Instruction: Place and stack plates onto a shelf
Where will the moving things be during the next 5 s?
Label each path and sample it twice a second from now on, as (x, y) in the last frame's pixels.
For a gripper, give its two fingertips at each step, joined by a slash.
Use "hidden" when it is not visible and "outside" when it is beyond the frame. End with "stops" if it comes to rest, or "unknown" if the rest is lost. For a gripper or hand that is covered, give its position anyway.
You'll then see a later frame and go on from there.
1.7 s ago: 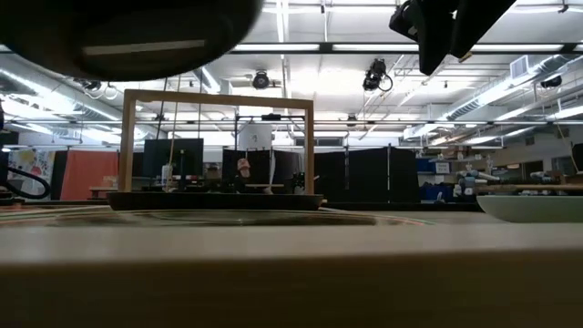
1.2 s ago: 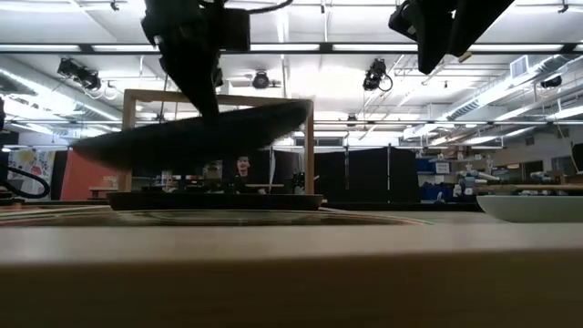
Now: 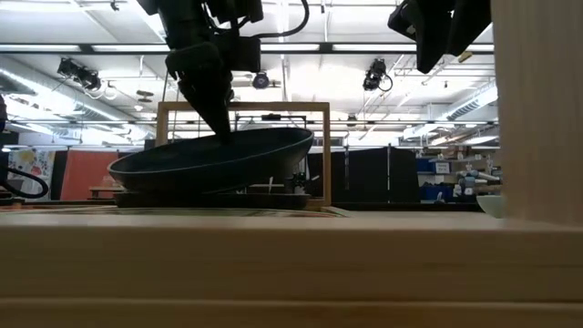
dark teal plate: (210, 161) (213, 175) (216, 190) stops
wooden shelf: (286, 205) (277, 203) (269, 200) (255, 200) stops
robot's left gripper: (230, 143)/(230, 143) (231, 143)/(230, 142) (231, 143)/(229, 141) (231, 143)/(229, 141) (231, 119)/(225, 110) (233, 60)/(224, 47) (218, 7)/outside outside outside stops
robot's right gripper: (452, 57)/(424, 74) (452, 57)/(424, 74) (452, 57)/(424, 74) (452, 57)/(424, 74) (452, 57)/(424, 74) (452, 56)/(423, 73) (450, 51)/(423, 70) (550, 43)/(497, 79) outside outside outside

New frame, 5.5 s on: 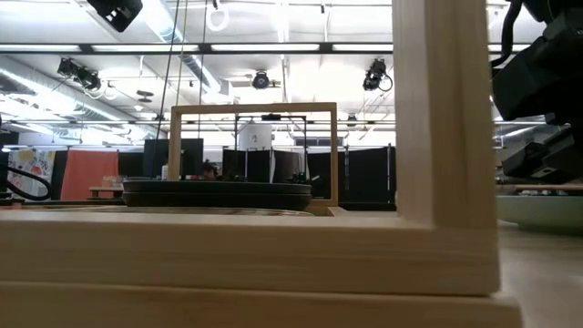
white plate: hidden hidden hidden (520, 97) (416, 61) (307, 60) (240, 86) (222, 127) (220, 138) (220, 144) (222, 171)
wooden shelf: (255, 200) (255, 200) (255, 200) (255, 200) (255, 200) (255, 200) (255, 200) (263, 200) (278, 200) stops
robot's right gripper: outside outside outside (490, 117)/(487, 119) (389, 91)/(389, 93) (315, 74)/(315, 75) (277, 93)/(278, 94) (269, 121)/(270, 122) stops

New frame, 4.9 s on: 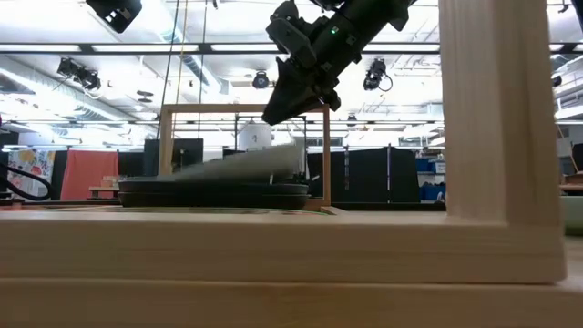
white plate: (224, 169) (216, 179) stops
robot's left gripper: (139, 1)/outside (139, 1)/outside (139, 1)/outside (139, 1)/outside (139, 1)/outside (144, 7)/outside (155, 57)/(150, 41) (140, 97)/(141, 90) (136, 131)/(137, 127) (123, 165)/(126, 162) (114, 183)/(115, 180)
robot's right gripper: (265, 120)/(270, 123) (263, 119)/(271, 124) (262, 117)/(273, 125) (261, 117)/(273, 125) (261, 117)/(273, 125) (263, 107)/(274, 117) (293, 70)/(298, 84) (301, 43)/(303, 61) (303, 40)/(304, 58) (304, 40)/(305, 58) (306, 34)/(306, 54)

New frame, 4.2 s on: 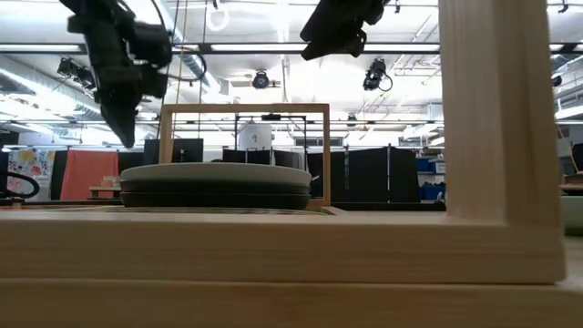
translucent orange plate: (41, 207) (41, 207) (41, 207) (41, 207) (41, 207) (41, 207) (43, 207) (51, 205) (61, 196) (104, 172) (147, 144)
robot's left gripper: (131, 147)/(132, 142) (119, 174)/(121, 170) (112, 188)/(114, 184) (104, 201)/(104, 196) (86, 213)/(85, 208) (87, 213)/(85, 209) (87, 213)/(86, 210) (86, 211)/(86, 211) (79, 192)/(79, 192) (106, 160)/(106, 160) (148, 127)/(148, 127)
robot's right gripper: (303, 41)/(304, 58) (304, 39)/(305, 57) (307, 31)/(307, 51) (310, 25)/(308, 46) stops

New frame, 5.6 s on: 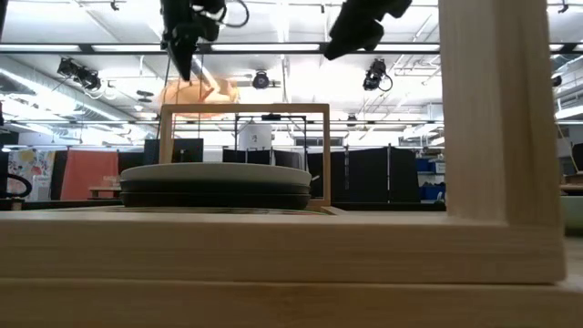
translucent orange plate: (199, 97) (224, 62) (222, 9) hidden hidden (157, 86) (159, 151) (157, 166) (152, 195) (150, 215) (150, 215)
robot's left gripper: (187, 80)/(187, 80) (210, 53)/(210, 53) (222, 18)/(222, 18) outside outside (217, 79)/(217, 79) (217, 111)/(216, 111) (215, 120)/(213, 120) (218, 123)/(207, 115) (222, 100)/(207, 89) outside
robot's right gripper: (331, 40)/(326, 59) (371, 42)/(362, 58) (392, 31)/(384, 44) (397, 31)/(389, 44) (416, 58)/(406, 68) (444, 90)/(430, 97) stops

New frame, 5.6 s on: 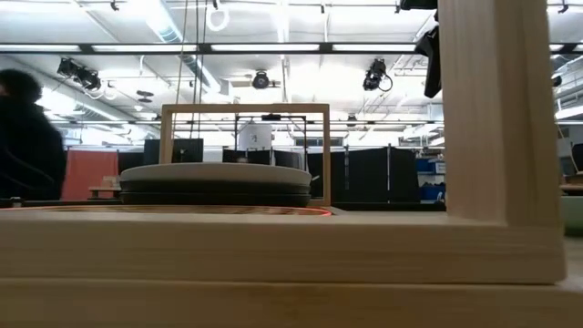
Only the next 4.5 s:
pale green plate: (556, 212) (556, 212) (556, 212) (556, 212) (556, 212) (556, 212) (556, 212) (554, 206) (491, 129) (412, 35)
robot's right gripper: (442, 90)/(429, 98) (441, 89)/(424, 96) (442, 94)/(423, 99) (449, 117)/(429, 126) (491, 194)/(468, 197) (502, 212)/(479, 212) (495, 212)/(485, 212) (493, 207)/(490, 208) (470, 153)/(469, 154) (388, 75)/(388, 76)

